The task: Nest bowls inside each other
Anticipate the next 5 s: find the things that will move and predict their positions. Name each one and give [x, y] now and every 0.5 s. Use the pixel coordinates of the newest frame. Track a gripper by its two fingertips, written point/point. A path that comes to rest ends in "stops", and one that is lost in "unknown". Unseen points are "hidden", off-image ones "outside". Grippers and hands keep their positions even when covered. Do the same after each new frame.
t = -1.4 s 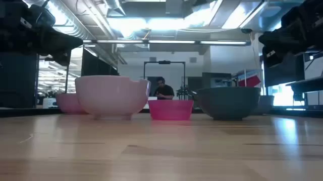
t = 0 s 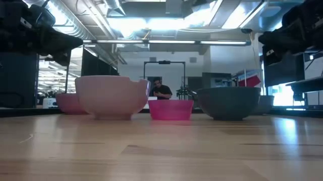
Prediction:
small pink bowl: [77, 104] [77, 104] [77, 104] [77, 104] [77, 104] [77, 104] [77, 104] [77, 104] [77, 104] [80, 99] [99, 75]
robot's left gripper: [82, 43]/[82, 43] [82, 43]/[82, 43] [82, 43]/[82, 43] [86, 44]/[86, 44] [99, 21]/[99, 21] [104, 29]/[104, 29] [96, 56]/[98, 55] [89, 78]/[92, 78] [84, 91]/[87, 91] [79, 100]/[81, 100] [93, 82]/[93, 82]
robot's right gripper: [258, 39]/[258, 39] [255, 43]/[255, 43] [255, 43]/[255, 43] [254, 43]/[254, 43] [248, 40]/[248, 40] [246, 42]/[246, 42] [246, 52]/[246, 52] [246, 53]/[246, 53] [245, 58]/[245, 58] [244, 62]/[244, 62] [244, 62]/[244, 62]

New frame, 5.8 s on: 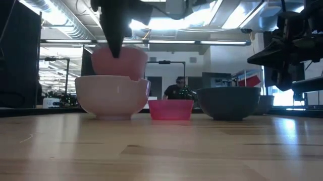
small pink bowl: [119, 63] [114, 89] [113, 94] hidden hidden hidden hidden hidden hidden hidden hidden
dark gray bowl: [229, 103] [229, 103] [229, 103] [229, 103] [229, 103] [229, 103] [231, 103] [197, 67] [144, 39] [116, 60] [112, 78]
robot's left gripper: [117, 60]/[117, 60] [112, 81]/[111, 81] [115, 75]/[113, 74] [128, 37]/[127, 35] [122, 27]/[122, 26] [107, 26]/[107, 24] [101, 29]/[101, 27] [101, 29]/[101, 27] [86, 22]/[85, 19] [72, 14]/[72, 11] [72, 14]/[71, 10]
robot's right gripper: [248, 62]/[248, 62] [249, 62]/[249, 62] [249, 62]/[249, 62] [240, 41]/[239, 42] [227, 79]/[228, 80] [226, 93]/[227, 94] [229, 103]/[229, 103] [194, 65]/[194, 65] [140, 49]/[140, 49] [122, 68]/[122, 68] [125, 81]/[125, 81]

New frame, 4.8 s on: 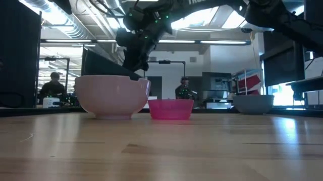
dark gray bowl: [112, 73] [113, 86] [113, 91] stops
blue-gray bowl: [253, 105] [253, 105] [253, 105] [253, 105] [253, 105] [253, 105] [249, 104] [226, 97] [187, 80] [148, 63] [118, 57]
robot's left gripper: [71, 14]/[71, 10] [72, 14]/[71, 10] [72, 14]/[71, 11] [73, 13]/[72, 10] [84, 7]/[83, 3] [87, 9]/[86, 5] [87, 10]/[87, 6] [87, 11]/[87, 7] [87, 13]/[88, 9] [86, 13]/[86, 10] [81, 16]/[81, 12]
robot's right gripper: [121, 76]/[121, 77] [126, 81]/[127, 81] [125, 67]/[127, 71] [151, 60]/[154, 61] [215, 60]/[219, 61] [234, 89]/[239, 89] [243, 105]/[246, 104] [215, 92]/[215, 92] [157, 47]/[157, 47] [129, 43]/[129, 43] [116, 53]/[116, 53]

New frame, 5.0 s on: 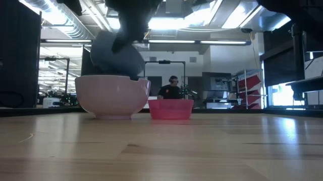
blue-gray bowl: [118, 56] [122, 67] [117, 71] [114, 74] [114, 76] [114, 79] stops
translucent magenta bowl: [171, 110] [171, 110] [171, 110] [171, 110] [171, 110] [171, 110] [175, 107] [182, 103] [147, 54] [119, 53] [115, 68]
robot's right gripper: [116, 50]/[116, 50] [121, 65]/[121, 65] [115, 58]/[116, 61] [120, 43]/[122, 47] [170, 58]/[169, 60] [175, 87]/[175, 88] [176, 105]/[176, 105] [178, 98]/[178, 98] [154, 47]/[154, 47] [125, 51]/[125, 51] [124, 69]/[124, 69]

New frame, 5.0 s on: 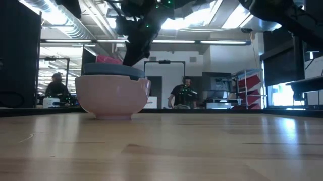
orange cup: hidden hidden hidden hidden hidden hidden hidden hidden hidden [286, 85] [218, 92]
robot's left gripper: [81, 18]/[81, 15] [81, 18]/[81, 15] [78, 19]/[77, 16] [77, 9]/[75, 5] [74, 4]/outside stops
robot's right gripper: [124, 69]/[124, 69] [122, 64]/[123, 66] [134, 48]/[137, 49] [187, 9]/[184, 17] outside/[285, 14] outside outside outside outside [267, 71]/[267, 71] [213, 76]/[213, 76]

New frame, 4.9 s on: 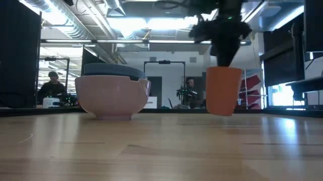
orange cup: [223, 90] [200, 96] stops
robot's left gripper: [73, 5]/outside [73, 5]/outside [73, 5]/outside [72, 4]/outside outside outside outside outside outside outside outside
robot's right gripper: [220, 77]/[220, 77] [198, 85]/[198, 85] [196, 85]/[196, 86] [196, 71]/[195, 73] [204, 12]/[201, 18] [205, 5]/[203, 10] [205, 5]/[203, 10] stops

